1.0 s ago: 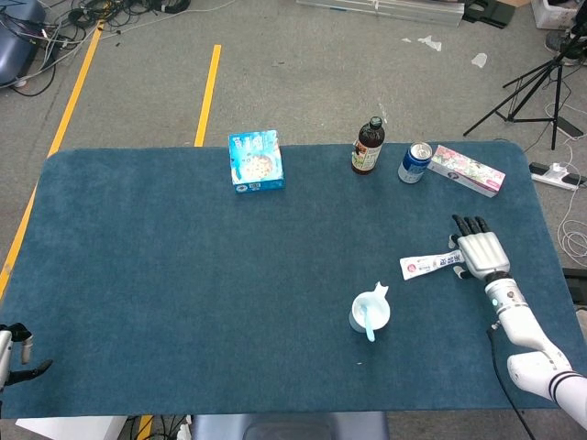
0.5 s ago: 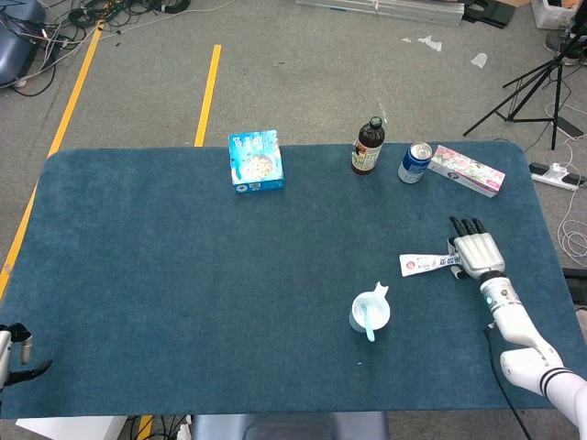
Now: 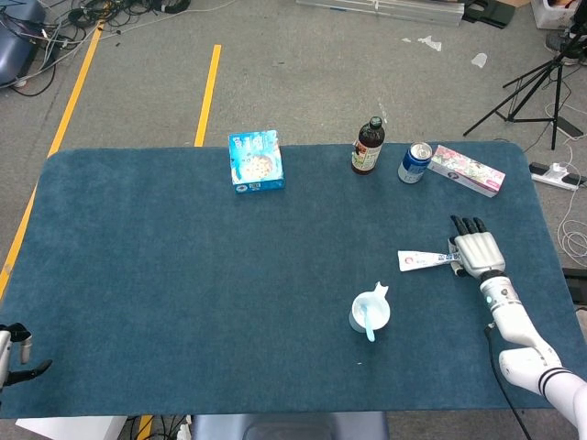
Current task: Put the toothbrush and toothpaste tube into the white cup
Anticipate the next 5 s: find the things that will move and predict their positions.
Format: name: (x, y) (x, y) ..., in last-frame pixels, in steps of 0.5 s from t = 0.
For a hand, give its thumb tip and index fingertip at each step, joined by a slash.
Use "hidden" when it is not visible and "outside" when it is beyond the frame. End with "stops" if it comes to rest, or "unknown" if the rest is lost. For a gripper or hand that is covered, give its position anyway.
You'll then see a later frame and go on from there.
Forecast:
white toothpaste tube: (431, 259) (436, 254) (432, 255) (416, 274) (401, 298) (391, 305) (385, 306) (381, 309) stops
right robot hand: (453, 262)/(452, 252) (448, 258)/(447, 245) (440, 261)/(439, 245) (428, 281)/(425, 265) (411, 305)/(408, 289) (400, 310)/(396, 294) (393, 310)/(389, 295) (389, 314)/(382, 296) (386, 318)/(373, 294) (388, 322)/(366, 285) (418, 321)/(393, 275)

